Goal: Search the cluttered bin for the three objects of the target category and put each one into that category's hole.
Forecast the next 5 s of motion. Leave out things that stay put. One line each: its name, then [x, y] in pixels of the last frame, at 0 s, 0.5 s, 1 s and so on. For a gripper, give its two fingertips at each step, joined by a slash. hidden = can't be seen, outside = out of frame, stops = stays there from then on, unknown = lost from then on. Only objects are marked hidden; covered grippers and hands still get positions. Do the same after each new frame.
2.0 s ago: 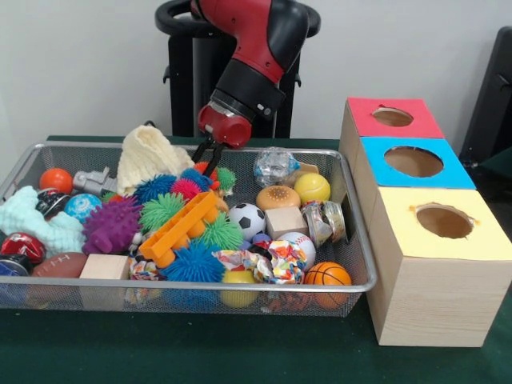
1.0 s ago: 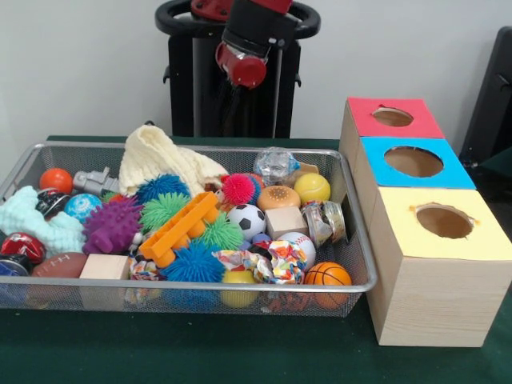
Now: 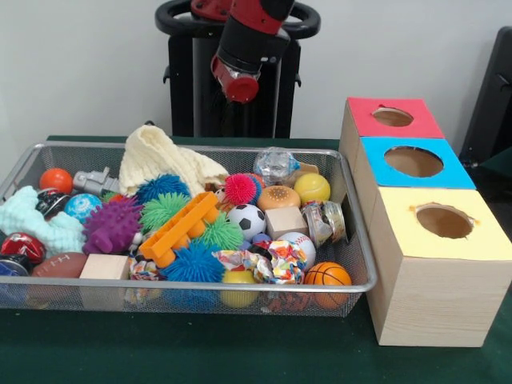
gripper: [218, 130]/[211, 118] [225, 148]/[217, 135] [240, 158]/[231, 144] [247, 162]/[238, 148] [259, 140]/[248, 126] [254, 133]/[244, 119] [211, 147]/[203, 132] [188, 158]/[180, 142] [199, 164]/[191, 146] [217, 170]/[207, 151] [218, 168]/[208, 150]

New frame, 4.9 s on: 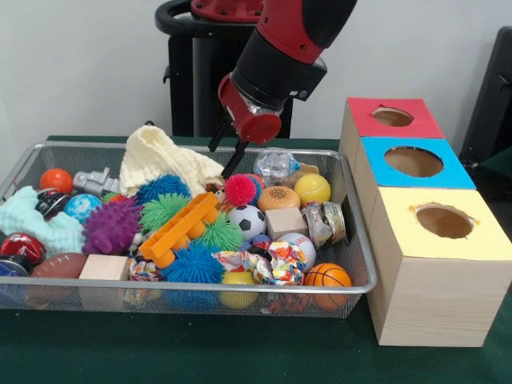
crushed clear plastic bottle: [276, 167] [276, 167] [276, 167] [276, 167] [276, 168] [278, 168] [279, 169] [281, 173] [282, 177] stops
toy burger bun: [278, 200] [278, 200] [278, 200] [278, 200] [278, 200] [278, 200] [277, 201] [270, 203] [265, 205] stops
gripper: [219, 169]/[209, 151] [233, 168]/[222, 150] [289, 169]/[274, 153] [292, 174]/[277, 159] [244, 174]/[230, 161] [252, 180]/[237, 168] [266, 183]/[251, 171] [256, 176]/[254, 173] [257, 177]/[257, 177] [267, 189]/[254, 177] [268, 189]/[254, 178]

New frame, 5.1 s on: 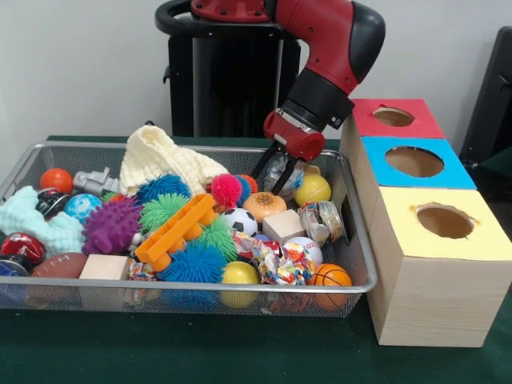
crushed clear plastic bottle: [283, 177] [284, 178] [288, 179] [291, 181] [291, 181] [291, 175] [292, 174] [300, 178] stops
gripper: [268, 189]/[254, 178] [273, 194]/[259, 183] [281, 198]/[268, 191] [275, 196]/[275, 196] [278, 195]/[278, 195] [292, 193]/[274, 184] [310, 177]/[289, 171] [317, 154]/[317, 154] [313, 148]/[313, 148] [292, 144]/[292, 144] [287, 140]/[267, 136]

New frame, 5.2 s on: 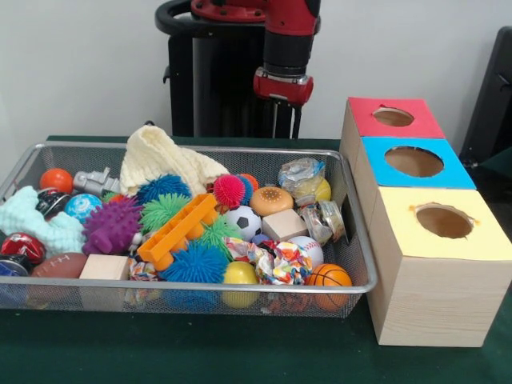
gripper: [287, 137]/[267, 133] [289, 124]/[269, 118] [288, 122]/[267, 115] [286, 128]/[265, 122] [294, 146]/[272, 140] [298, 154]/[276, 148] [300, 159]/[278, 153] [307, 144]/[285, 137] [321, 129]/[298, 122] [330, 144]/[305, 138] [321, 170]/[295, 164]

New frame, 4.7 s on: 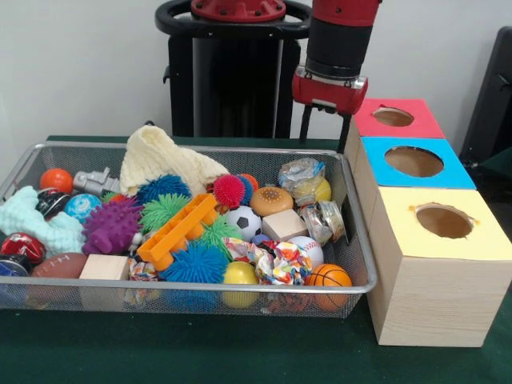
crushed clear plastic bottle: [302, 179] [302, 179] [302, 179] [302, 179] [302, 179] [302, 179] [302, 179] [280, 172] [265, 168] [246, 163] [234, 156]
multicolored spiky rubber toy: [234, 190] [234, 190] [234, 190] [234, 190] [234, 190] [234, 190] [234, 190] [234, 190] [233, 190] [222, 188] [216, 187]
gripper: [329, 153]/[304, 147] [318, 182]/[291, 176] [304, 193]/[304, 193] [305, 194]/[297, 192] [313, 195]/[285, 190] [307, 196]/[281, 191] [316, 187]/[290, 184] [295, 174]/[293, 174] [286, 166]/[286, 166] [276, 166]/[267, 164] [273, 170]/[249, 166]

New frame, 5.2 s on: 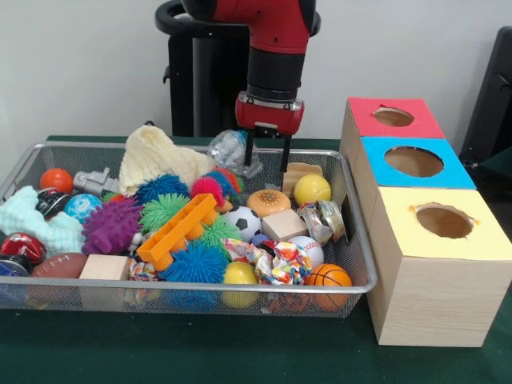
crushed clear plastic bottle: [234, 154] [231, 152] [266, 170] [267, 170] [268, 170] [270, 171] [271, 171] [267, 171] [261, 171] stops
gripper: [273, 171]/[249, 167] [269, 174]/[245, 171] [249, 174]/[241, 173] [237, 173]/[237, 173] [259, 172]/[244, 171] [293, 165]/[270, 165] [320, 163]/[296, 164] [306, 162]/[282, 162] [286, 162]/[262, 161] stops

